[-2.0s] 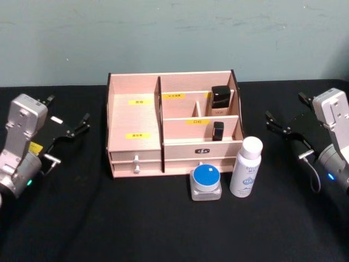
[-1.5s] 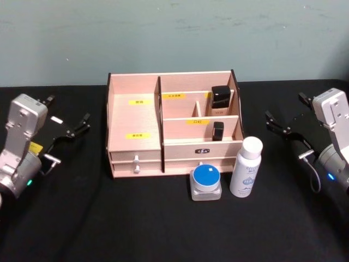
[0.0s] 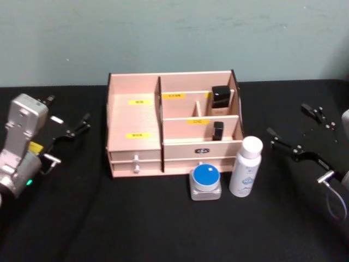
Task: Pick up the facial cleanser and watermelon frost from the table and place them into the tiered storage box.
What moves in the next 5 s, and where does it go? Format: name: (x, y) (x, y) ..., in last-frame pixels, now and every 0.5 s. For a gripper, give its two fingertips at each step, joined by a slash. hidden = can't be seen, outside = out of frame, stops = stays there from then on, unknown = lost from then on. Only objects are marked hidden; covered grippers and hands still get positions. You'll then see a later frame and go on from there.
robot's right gripper: (272, 131)/(304, 108) (278, 133)/(312, 108) (265, 156)/(297, 130) (260, 170)/(290, 145) (254, 177)/(282, 154) (246, 177)/(272, 156) (238, 172)/(263, 151) (231, 168)/(256, 148) (230, 167)/(255, 147) (235, 163)/(250, 150) (235, 162)/(250, 151)

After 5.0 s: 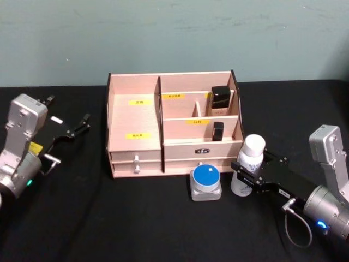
white bottle: (248, 166) (234, 145) (210, 110) (193, 88) (193, 85) (191, 82) (188, 83) (187, 88) (186, 92) (185, 95) (185, 99)
robot's right gripper: (235, 162)/(250, 151) (220, 140)/(234, 126) (192, 104)/(207, 89) (178, 86)/(194, 72) (179, 82)/(195, 69) (178, 80)/(194, 68) (174, 81)/(189, 69) (172, 84)/(188, 72) (173, 92)/(188, 80) (172, 98)/(186, 86) (173, 100)/(187, 89)

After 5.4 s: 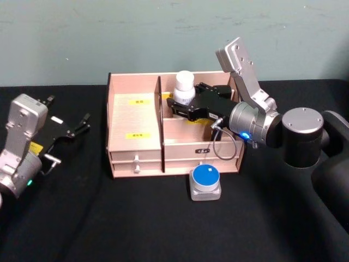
robot's right gripper: (171, 101)/(188, 87) (168, 96)/(192, 77) (172, 91)/(197, 68) (192, 137)/(217, 113) (208, 181)/(235, 157) (211, 201)/(237, 177) (205, 201)/(231, 179) (200, 194)/(225, 173) (198, 191)/(223, 170) (195, 190)/(220, 170) (192, 187)/(217, 166)

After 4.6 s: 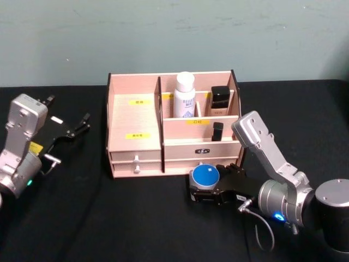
clear jar with blue lid: (206, 183) (206, 183) (206, 183) (204, 184) (203, 184) (192, 173) (164, 151) (145, 133) (141, 122) (139, 117) (137, 116)
robot's right gripper: (194, 189)/(219, 169) (192, 187)/(217, 166) (192, 187)/(217, 167) (195, 185)/(213, 169) (195, 185)/(213, 169) (187, 175)/(205, 159) (155, 152)/(173, 133) (135, 135)/(154, 116) (133, 122)/(152, 105) (131, 116)/(149, 100) (128, 117)/(146, 101)

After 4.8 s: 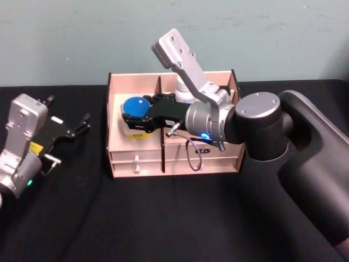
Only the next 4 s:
robot's right gripper: (128, 117)/(146, 100) (130, 117)/(148, 101) (130, 118)/(148, 101) (127, 121)/(152, 99) (128, 99)/(155, 75) (170, 64)/(204, 44) (236, 63)/(275, 51) (252, 87)/(289, 80) (251, 93)/(287, 85)

